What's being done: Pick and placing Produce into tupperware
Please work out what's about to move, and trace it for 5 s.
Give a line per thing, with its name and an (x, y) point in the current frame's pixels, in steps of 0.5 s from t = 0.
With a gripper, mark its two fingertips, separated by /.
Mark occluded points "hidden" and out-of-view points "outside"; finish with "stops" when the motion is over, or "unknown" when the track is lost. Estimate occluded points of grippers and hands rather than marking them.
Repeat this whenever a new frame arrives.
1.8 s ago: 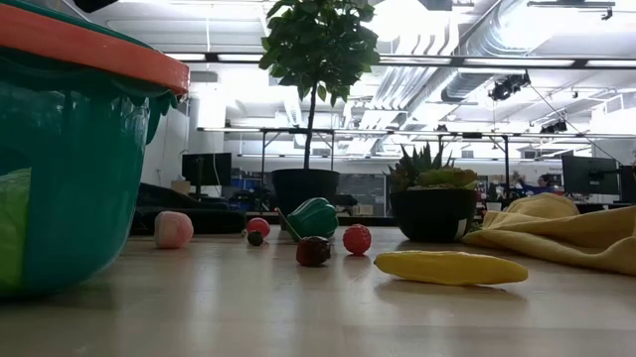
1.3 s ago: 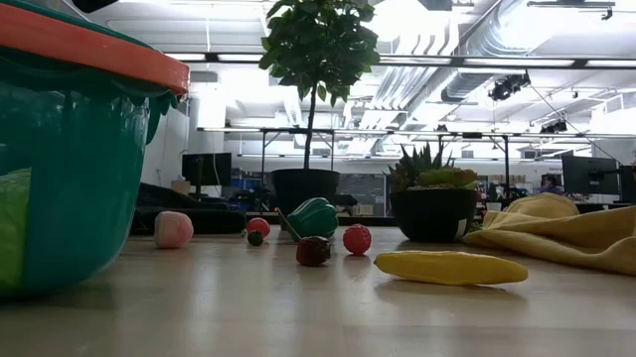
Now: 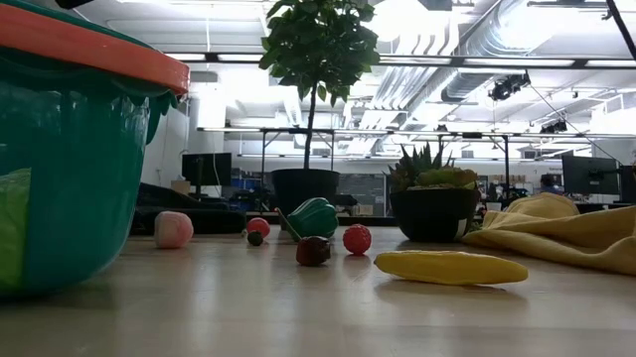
robot's right gripper: outside outside outside outside outside outside/(120, 20) outside/(125, 27) outside/(111, 11) outside/(112, 15) outside outside

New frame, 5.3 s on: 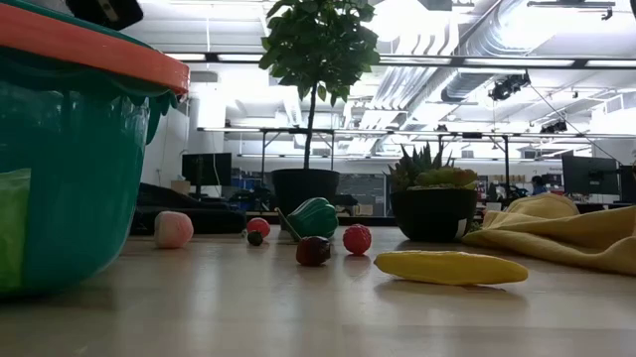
robot's left gripper: outside outside outside (277, 12)/outside (307, 74)/(315, 51) (307, 130)/(323, 110) (311, 165)/(332, 149) (309, 176)/(334, 159) (312, 192)/(337, 177) (310, 205)/(334, 193) (307, 205)/(328, 197)
robot's right gripper: outside outside (449, 20)/(459, 58) (446, 22)/(450, 63) (502, 23)/(501, 58) (510, 14)/(508, 51) (510, 14)/(508, 51) (511, 14)/(509, 51) (512, 17)/(510, 54) (510, 18)/(508, 54) (507, 19)/(506, 54)

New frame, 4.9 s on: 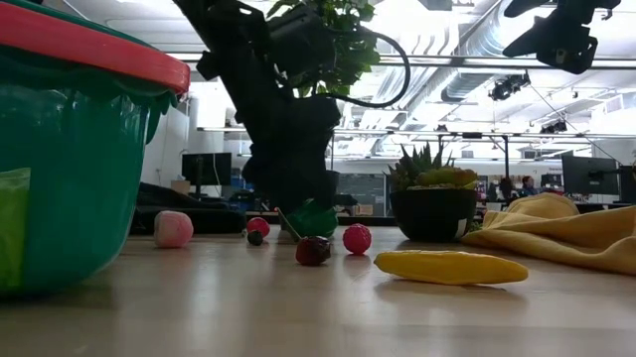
green toy bell pepper: (311, 219) (307, 219) (304, 220) (303, 220) (302, 220) (304, 219) (315, 172) (313, 105) (254, 41) (156, 13) (69, 2)
robot's left gripper: (310, 204)/(331, 195) (301, 207)/(322, 201) (303, 208)/(322, 202) (300, 214)/(317, 210) (300, 218)/(316, 215) (303, 220)/(316, 217) (313, 196)/(324, 185) (332, 112)/(338, 87) (261, 52)/(251, 12) (149, 20)/outside outside
robot's right gripper: (507, 19)/(506, 55) (507, 20)/(506, 55) (506, 20)/(505, 55) (505, 20)/(505, 55) (505, 20)/(505, 55) (505, 20)/(505, 55) (505, 20)/(505, 55) (505, 20)/(504, 55) (506, 20)/(504, 55) (505, 18)/(504, 53) (499, 3)/(497, 41)

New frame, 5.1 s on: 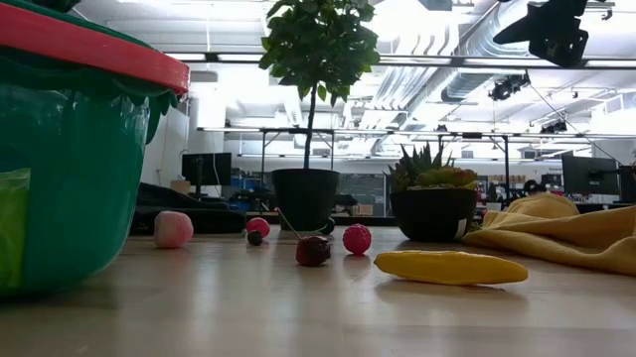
robot's left gripper: outside outside outside outside outside outside outside outside outside (237, 3)/outside (230, 69)/(225, 48)
robot's right gripper: (499, 3)/(497, 41) outside/(492, 31) outside/(491, 29) outside/(491, 27) outside/(490, 27) outside/(490, 27) outside/(487, 15) outside/(485, 16) outside/(485, 13) outside/(485, 13) outside/(476, 20)

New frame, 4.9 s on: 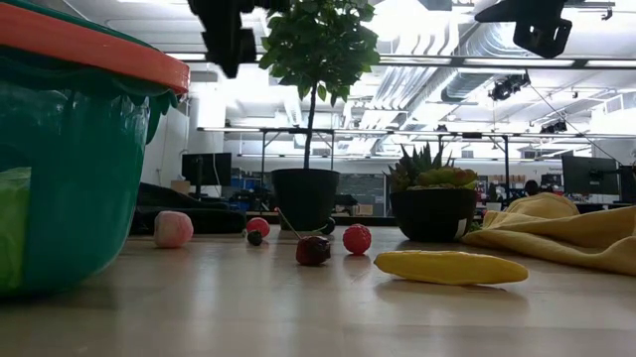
robot's left gripper: (233, 62)/(228, 41) (232, 76)/(234, 53) (225, 70)/(234, 45) (211, 101)/(219, 76) (212, 130)/(218, 113) (208, 152)/(217, 141) (196, 174)/(205, 166) (199, 174)/(208, 166) (198, 174)/(207, 166) (191, 183)/(198, 177) (178, 191)/(183, 185)
robot's right gripper: outside/(478, 19) outside/(476, 20) outside/(480, 22) outside/(479, 24) outside/(478, 29) outside/(482, 28) outside/(487, 28) stops

